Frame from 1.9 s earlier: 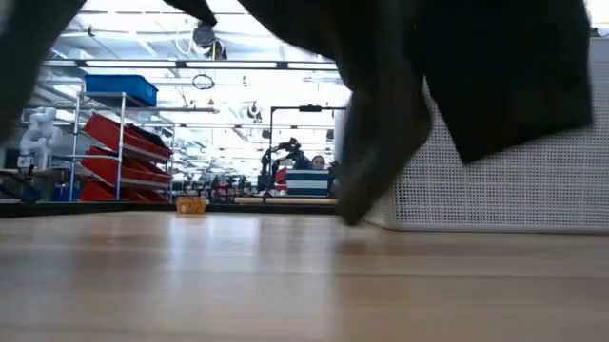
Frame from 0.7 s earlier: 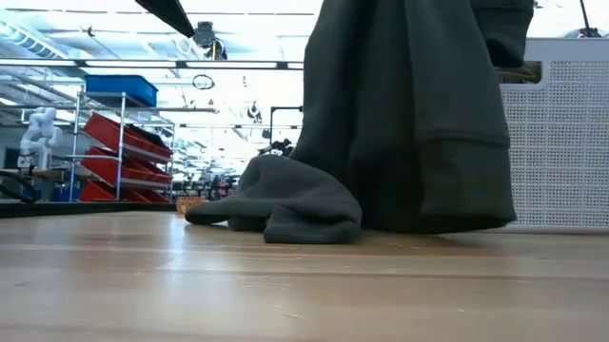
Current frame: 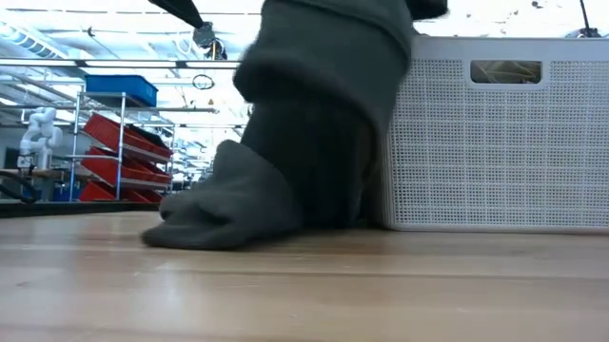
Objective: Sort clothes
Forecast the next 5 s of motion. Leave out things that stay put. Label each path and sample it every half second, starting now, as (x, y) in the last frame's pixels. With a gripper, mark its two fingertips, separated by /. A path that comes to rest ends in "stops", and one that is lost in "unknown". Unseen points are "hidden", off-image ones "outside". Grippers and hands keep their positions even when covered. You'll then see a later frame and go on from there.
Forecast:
dark green sweatshirt: (300, 128) (381, 133) (376, 140) (370, 147) (356, 151) (306, 148) (257, 147) (281, 152) (247, 166) (247, 171) (243, 171)
white perforated basket: (500, 135) (500, 135) (500, 135) (500, 135) (500, 135) (500, 135) (500, 135) (485, 135) (476, 135) stops
beige garment: (497, 138) (497, 138) (497, 138) (497, 138) (497, 138) (497, 138) (497, 138) hidden (471, 133) stops
left gripper: (199, 28)/(204, 25) (199, 28)/(204, 24) (197, 97)/(204, 93) (194, 167)/(205, 163) (185, 198)/(198, 193) (148, 70)/(158, 66) (76, 14)/(86, 11) outside outside (81, 95)/(114, 85) (52, 85)/(86, 76)
right gripper: outside outside outside outside outside outside outside outside outside (214, 95)/(238, 105) (152, 90)/(171, 100)

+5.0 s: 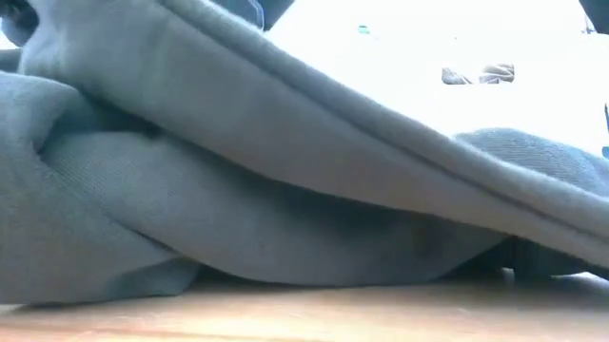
dark green sweatshirt: (243, 171) (238, 176) (238, 176) (298, 153) (351, 122) (381, 92) (413, 37) (420, 16) (424, 20) (428, 24) (423, 32)
left gripper: (52, 85)/(86, 76) outside outside outside outside (97, 41)/(151, 34) (101, 44)/(159, 38) (108, 43)/(168, 37) (121, 40)/(182, 29) (133, 37)/(197, 20) (136, 37)/(199, 23)
right gripper: (152, 90)/(171, 100) (133, 95)/(147, 105) (133, 81)/(145, 87) outside outside outside outside outside outside outside outside

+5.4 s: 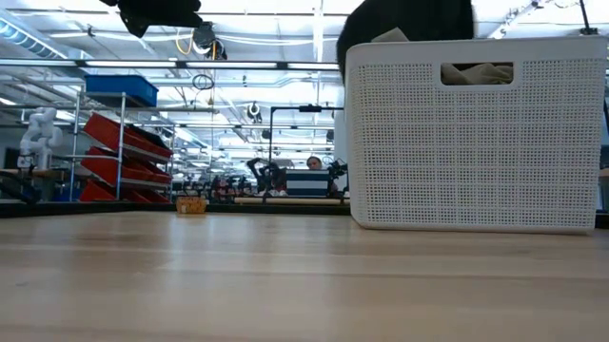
dark green sweatshirt: (419, 38) (434, 68) (438, 99) (439, 109) (434, 104) (435, 100) (452, 102) (469, 104) (493, 99) (504, 95) (504, 95)
white perforated basket: (475, 135) (475, 135) (475, 135) (475, 135) (463, 135) (457, 136) (471, 135) (485, 134) (508, 131) (521, 128) (521, 128)
right gripper: outside (457, 38)/(471, 38) (437, 100)/(458, 100) (428, 119)/(449, 119) (423, 78)/(439, 78) (417, 54)/(429, 54) (414, 83)/(427, 83) (411, 112)/(424, 112) (415, 129)/(435, 129) (409, 87)/(436, 84) (453, 63)/(479, 62)

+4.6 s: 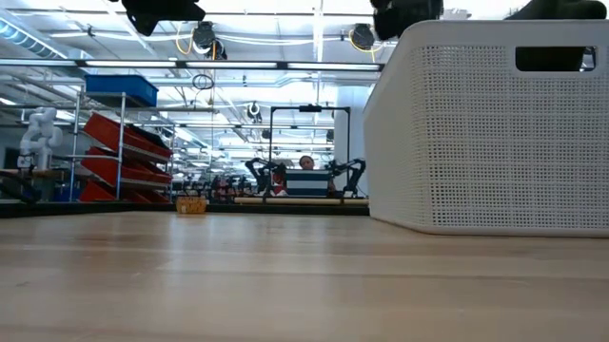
dark green sweatshirt: (504, 95) (504, 95) (508, 105) (494, 108) (481, 109) stops
white perforated basket: (521, 128) (521, 128) (521, 128) (510, 130) (501, 132) stops
right gripper: (404, 66)/(433, 62) (471, 62)/(495, 62) (505, 108)/(525, 108) (499, 93)/(520, 93) (493, 87)/(515, 87) (497, 109)/(516, 109) (495, 118)/(514, 118) (495, 128)/(514, 128) stops

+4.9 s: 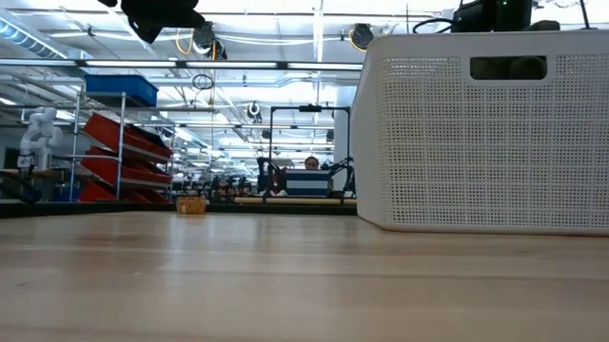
dark green sweatshirt: (481, 108) (485, 108) (485, 107) (485, 107) (485, 107) (485, 107) (485, 107) (468, 111) (434, 115) (382, 114) (354, 112)
white perforated basket: (497, 132) (498, 132) (498, 132) (498, 132) (498, 132) (498, 132) (498, 132) (478, 136) (440, 138) (384, 136) (354, 135)
left gripper: (149, 43)/(204, 25) (151, 42)/(204, 23) (151, 42)/(205, 23) (152, 40)/(206, 20) (152, 38)/(207, 16) (155, 41)/(212, 22) (157, 38)/(214, 16) stops
right gripper: (495, 128)/(514, 128) (495, 124)/(514, 124) (492, 105)/(514, 105) outside outside outside (585, 55)/(604, 52) (543, 70)/(556, 65) (464, 93)/(471, 84) (389, 79)/(398, 70) (371, 52)/(381, 46)

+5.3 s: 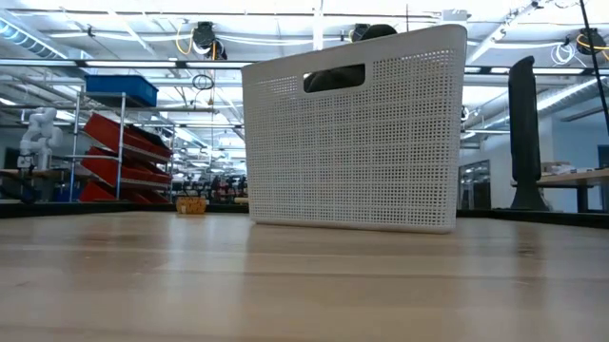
dark green sweatshirt: (354, 112) (354, 112) (350, 112) (343, 111) (343, 111) (343, 110) (338, 109) (319, 105) (289, 100) (276, 99) (276, 99)
white perforated basket: (354, 135) (354, 135) (351, 135) (344, 133) (343, 132) (343, 132) (340, 131) (332, 125) (299, 116) (276, 114) (276, 114)
left gripper: outside (272, 75)/(280, 70) (243, 91)/(255, 84) (231, 88)/(244, 84) (244, 79)/(257, 74) (255, 87)/(268, 83) (260, 118)/(272, 113) (259, 109)/(268, 106) outside outside outside

